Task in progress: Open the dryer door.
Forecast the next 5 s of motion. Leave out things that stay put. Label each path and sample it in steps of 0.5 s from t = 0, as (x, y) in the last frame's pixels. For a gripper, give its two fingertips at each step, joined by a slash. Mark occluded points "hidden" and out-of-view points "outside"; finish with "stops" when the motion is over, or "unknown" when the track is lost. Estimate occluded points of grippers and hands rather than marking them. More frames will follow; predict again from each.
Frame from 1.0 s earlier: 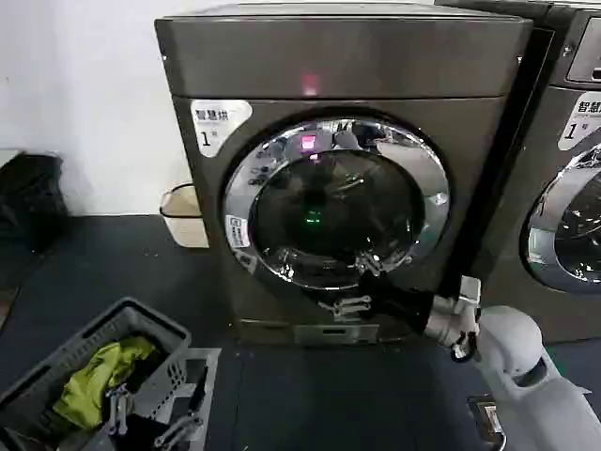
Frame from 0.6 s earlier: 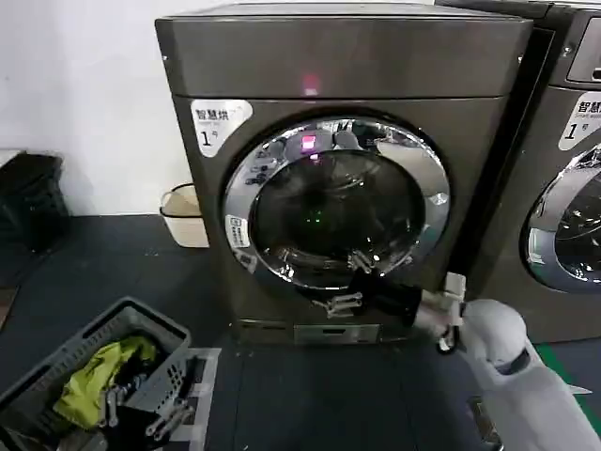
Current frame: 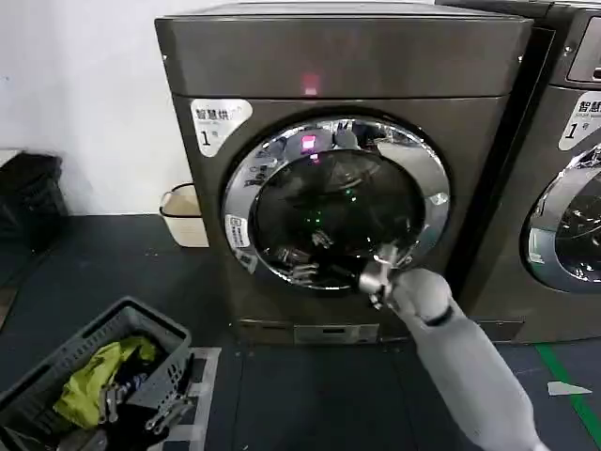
round chrome-rimmed dryer door: (336, 204) (336, 204) (336, 204) (336, 218) (336, 233) (346, 252) (366, 274) (380, 285) (422, 291) (472, 296) (522, 301)
left gripper: (137, 349)/(193, 355) (132, 348)/(185, 357) (133, 353)/(186, 362) (121, 329)/(168, 336) (108, 305)/(150, 311) (129, 279)/(162, 285) (191, 263)/(216, 275) (262, 260)/(286, 278) (322, 277)/(349, 301) (380, 297)/(409, 329) (437, 317)/(469, 356)
right gripper: (265, 261)/(294, 230) (236, 255)/(265, 225) (230, 255)/(255, 225) (242, 292)/(257, 256) (254, 330)/(259, 286) (287, 378)/(283, 323) (336, 412)/(334, 344) (404, 362)/(420, 309) outside outside outside

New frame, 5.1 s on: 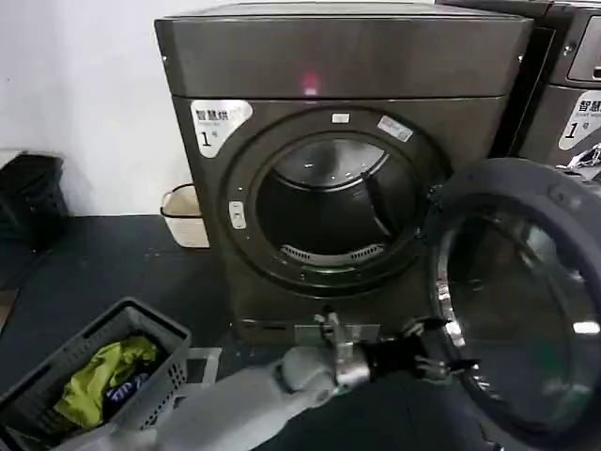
round chrome-rimmed dryer door: (532, 303) (553, 295) (560, 284) (561, 275) stops
left gripper: (449, 321)/(481, 362) (499, 316)/(529, 355) (515, 298)/(547, 335) (489, 274)/(523, 306) (446, 264)/(476, 295) (402, 253)/(428, 284) (317, 272)/(341, 303) (205, 310)/(226, 341) (116, 339)/(129, 378) (96, 348)/(87, 393) (85, 350)/(73, 395)

